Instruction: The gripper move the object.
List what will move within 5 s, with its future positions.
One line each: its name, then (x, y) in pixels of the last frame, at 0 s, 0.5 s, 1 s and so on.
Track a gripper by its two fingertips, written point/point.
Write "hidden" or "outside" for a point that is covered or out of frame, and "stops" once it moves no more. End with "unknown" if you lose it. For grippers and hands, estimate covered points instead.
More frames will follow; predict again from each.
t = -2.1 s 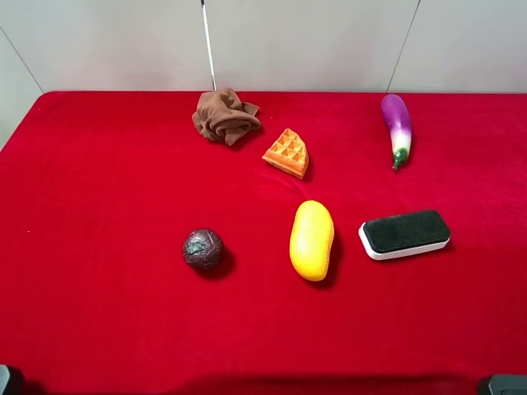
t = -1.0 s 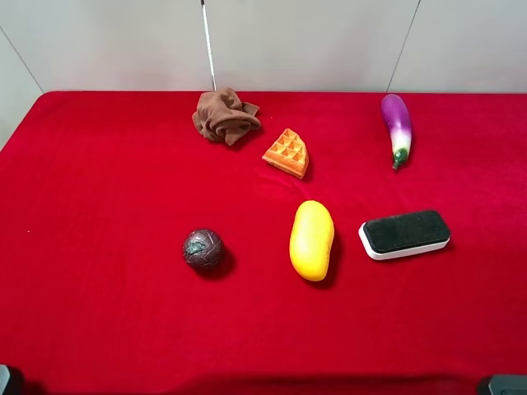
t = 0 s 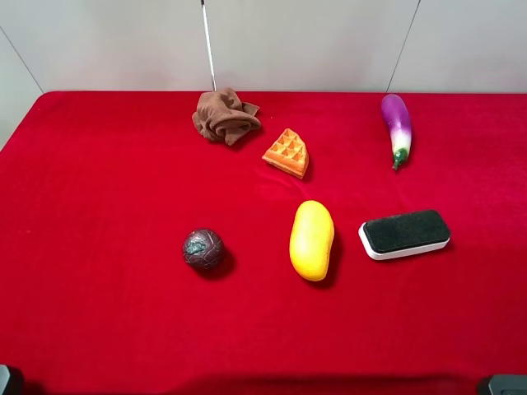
black robot gripper: outside outside outside outside (361, 160)/(435, 138) (345, 169)/(418, 147) (316, 184)/(389, 161) (302, 205)/(375, 182) (302, 221)/(373, 197) (297, 232)/(367, 208) (291, 238)/(360, 215)

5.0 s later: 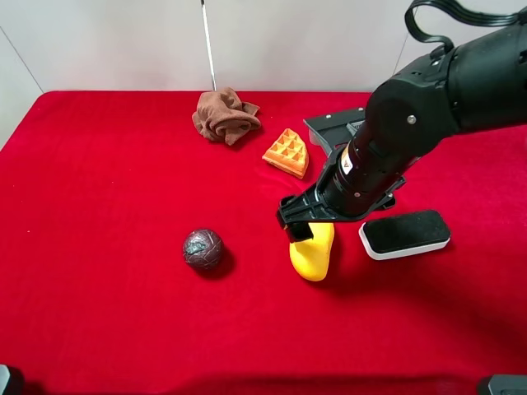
black robot gripper: (291, 238)/(360, 215) (285, 237)/(354, 216) (282, 239)/(350, 220) (278, 239)/(349, 222) (278, 242)/(348, 225) (278, 245)/(347, 227) (278, 248)/(347, 230) (280, 247)/(344, 230) (284, 245)/(336, 230) (286, 244)/(331, 230) (286, 241)/(331, 227)

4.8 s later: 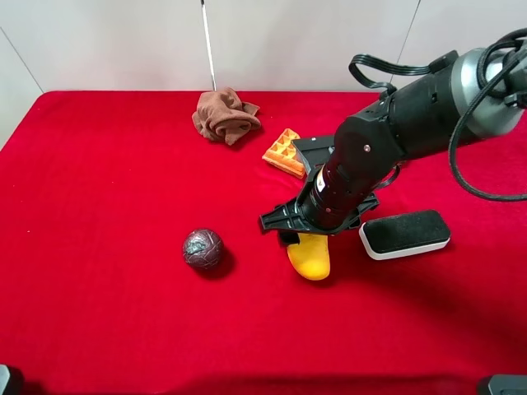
yellow mango: (309, 239) (313, 235) (324, 223) (351, 199) (402, 175) (456, 160) (488, 132) (496, 97) (493, 91) (491, 105) (478, 117)
black robot gripper: (285, 243)/(330, 229) (288, 238)/(334, 224) (297, 227)/(345, 212) (320, 204)/(370, 188) (369, 181)/(421, 164) (421, 164)/(474, 148) (453, 134)/(507, 120) (461, 100)/(515, 87) (460, 95)/(512, 82) (461, 109)/(510, 97) (451, 121)/(496, 109)

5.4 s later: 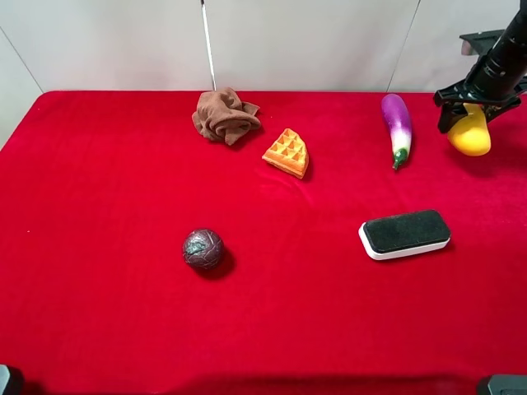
yellow mango: (467, 128) (461, 137) (459, 138) stops
black robot gripper: (441, 131)/(484, 120) (436, 140)/(478, 129) (434, 141)/(476, 131) (433, 142)/(473, 132) (431, 144)/(471, 134) (431, 145)/(472, 134) (431, 148)/(472, 136) (424, 151)/(478, 141) (433, 136)/(483, 129) (469, 89)/(514, 85) (486, 32)/(525, 28)

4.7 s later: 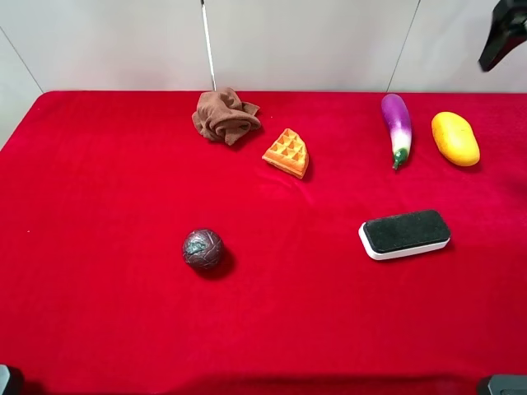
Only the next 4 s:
black robot gripper: (484, 69)/(525, 66) (490, 26)/(525, 23) (498, 70)/(525, 66) outside outside outside outside outside outside

